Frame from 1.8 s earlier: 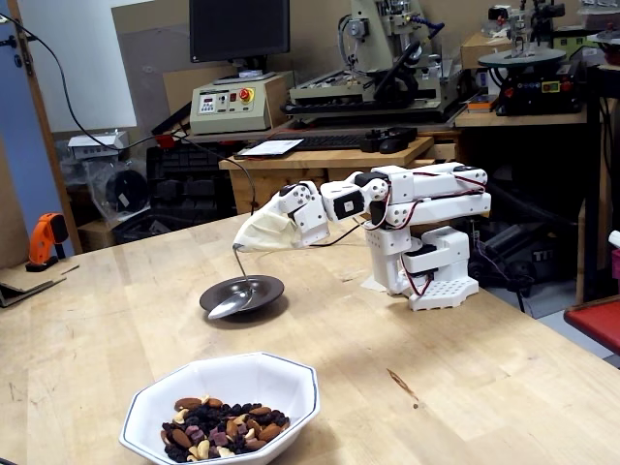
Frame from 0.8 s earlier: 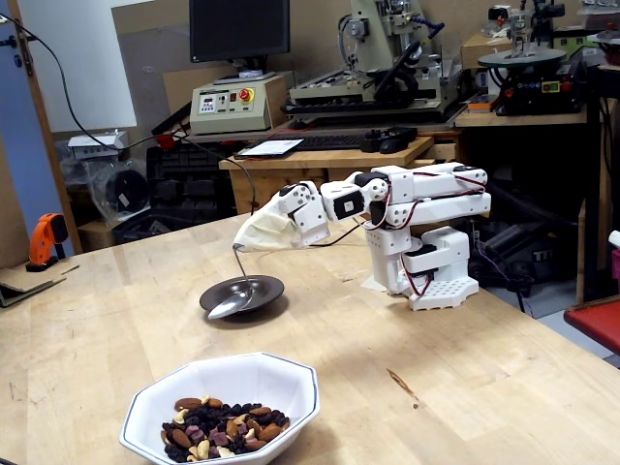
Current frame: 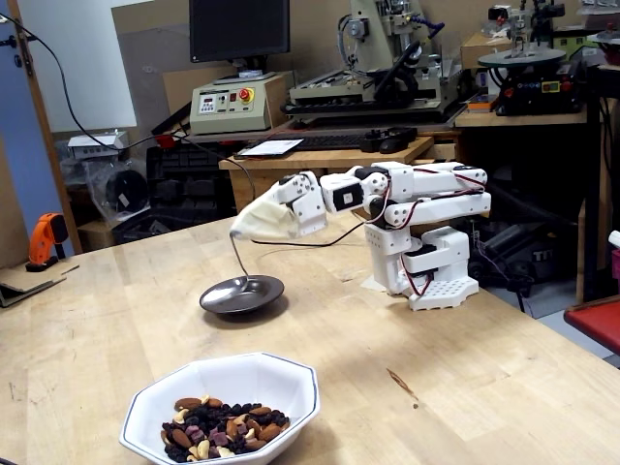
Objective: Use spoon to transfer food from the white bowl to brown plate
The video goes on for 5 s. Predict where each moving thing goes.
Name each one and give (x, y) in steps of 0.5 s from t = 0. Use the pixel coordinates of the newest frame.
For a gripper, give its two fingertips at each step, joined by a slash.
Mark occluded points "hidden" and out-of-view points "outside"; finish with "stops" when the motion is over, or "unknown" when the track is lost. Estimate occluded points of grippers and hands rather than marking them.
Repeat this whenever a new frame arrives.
bent metal spoon: (232, 281) (225, 226) (247, 227) (262, 242) (286, 287) (295, 317) (273, 327) (257, 336) (254, 351) (255, 375) (245, 383)
taped white gripper: (232, 230)/(234, 237) (235, 171)/(238, 179) (253, 166)/(256, 174) (258, 178)/(262, 186) (275, 225)/(281, 232) (278, 258)/(286, 264) (253, 271)/(260, 277) (234, 283)/(240, 288) (229, 301)/(236, 306) (227, 331)/(235, 335) (218, 340)/(226, 344)

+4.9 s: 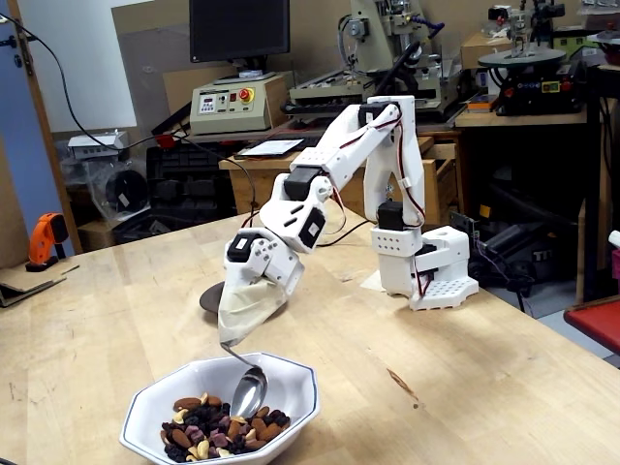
bent metal spoon: (248, 383) (231, 383) (227, 399) (227, 399) (227, 404) (230, 402) (225, 398) (216, 385) (207, 372) (185, 345) (167, 315)
cashew nut: (236, 421) (223, 424) (222, 428) (222, 428) (218, 430) (218, 429) (213, 423) (201, 410) (189, 397) (165, 366) (145, 332)
purple food cube: (224, 420) (210, 418) (211, 425) (211, 425) (210, 433) (210, 433) (207, 428) (196, 414) (184, 400) (159, 368) (139, 333)
dark raisin: (211, 425) (204, 428) (201, 432) (201, 432) (199, 434) (199, 433) (196, 430) (186, 418) (175, 406) (152, 373) (133, 337)
taped white gripper: (221, 341)/(229, 345) (205, 334)/(213, 339) (204, 353)/(212, 357) (204, 353)/(212, 357) (209, 354)/(217, 359) (219, 349)/(226, 355) (217, 341)/(224, 348) (212, 326)/(218, 333) (206, 311)/(212, 319) (189, 285)/(193, 293) (175, 257)/(178, 265)

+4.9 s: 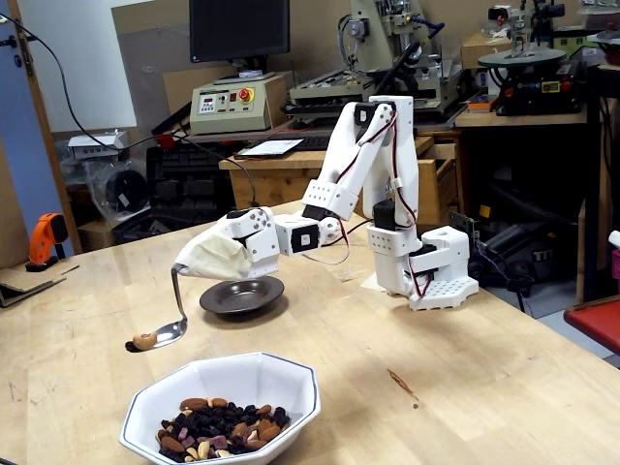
bent metal spoon: (168, 324) (165, 283) (171, 266) (185, 257) (190, 251) (192, 245) (199, 250) (210, 262) (211, 261) (211, 261) (217, 268)
cashew nut: (145, 341) (144, 296) (154, 278) (168, 267) (173, 260) (176, 254) (185, 259) (198, 271) (200, 269) (200, 269) (205, 278)
purple food cube: (139, 342) (139, 295) hidden hidden hidden (182, 251) (190, 258) (203, 270) (205, 268) (205, 268) (211, 276)
dark raisin: (133, 346) (133, 299) (143, 280) (160, 268) (166, 261) (170, 255) (180, 260) (194, 272) (196, 270) (196, 270) (202, 280)
taped white gripper: (174, 264)/(178, 272) (175, 230)/(178, 237) (184, 218)/(187, 226) (197, 212)/(200, 219) (201, 207)/(204, 214) (204, 202)/(206, 210) (207, 207)/(210, 215) (212, 219)/(215, 227) (213, 218)/(216, 226) (213, 218)/(216, 226) (215, 227)/(218, 234)

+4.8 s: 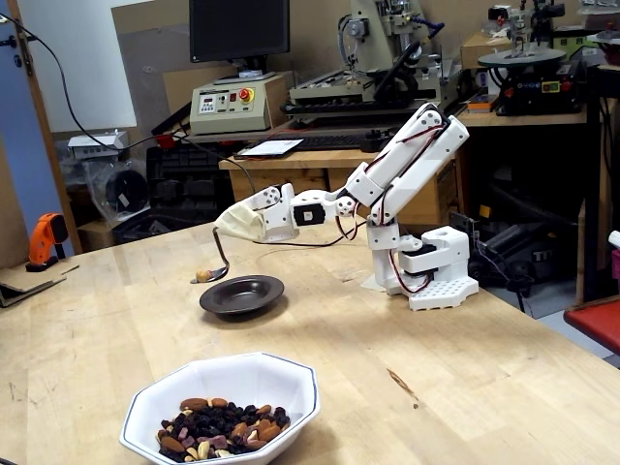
bent metal spoon: (215, 265) (221, 271) (221, 272) (231, 271) (241, 273) (250, 279) (252, 280) (252, 280) (249, 269) (246, 261) (242, 256)
cashew nut: (203, 275) (208, 282) (209, 283) (219, 283) (224, 287) (221, 296) (224, 301) (230, 304) stops
purple food cube: (209, 274) (214, 280) (215, 281) (225, 281) (232, 285) (236, 294) (234, 297) stops
dark raisin: (200, 277) (205, 284) (206, 285) (216, 285) (223, 289) (227, 299) stops
taped white gripper: (214, 224)/(217, 232) (217, 231)/(220, 238) (217, 232)/(220, 239) (225, 230)/(229, 237) (234, 231)/(238, 237) (242, 235)/(245, 242) (243, 236)/(247, 243) (243, 236)/(247, 243) (240, 226)/(244, 232) (237, 217)/(241, 224) (235, 210)/(239, 217)

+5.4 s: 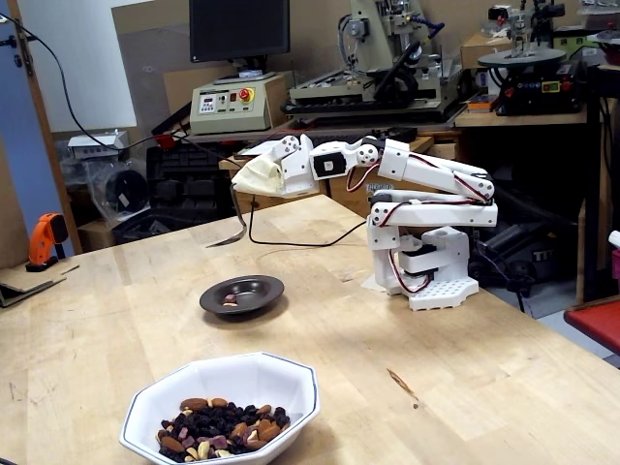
bent metal spoon: (232, 229) (238, 237) (244, 245) (249, 253) (244, 257) (234, 254) (244, 285) (250, 295) (248, 292) (247, 289) (236, 280)
taped white gripper: (232, 182)/(234, 190) (235, 190)/(238, 197) (238, 197)/(242, 205) (241, 205)/(244, 213) (237, 210)/(240, 217) (231, 205)/(233, 213) (236, 236)/(240, 243) (239, 245)/(243, 252) (239, 241)/(243, 248) (239, 237)/(243, 244) (234, 227)/(237, 235)

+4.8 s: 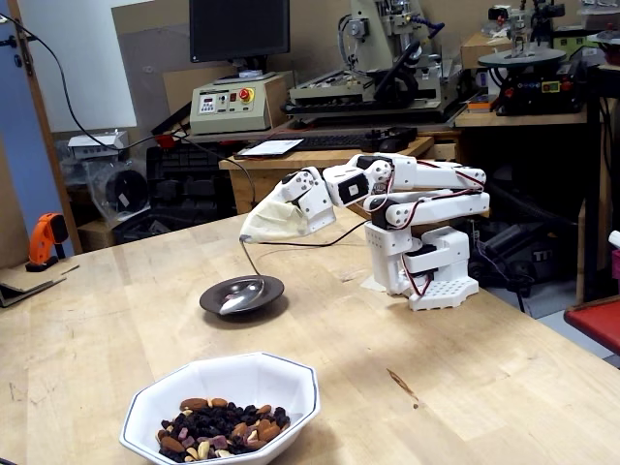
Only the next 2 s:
bent metal spoon: (246, 287) (221, 270) (227, 281) stops
taped white gripper: (239, 234)/(243, 241) (226, 217)/(229, 225) (228, 228)/(231, 235) stops

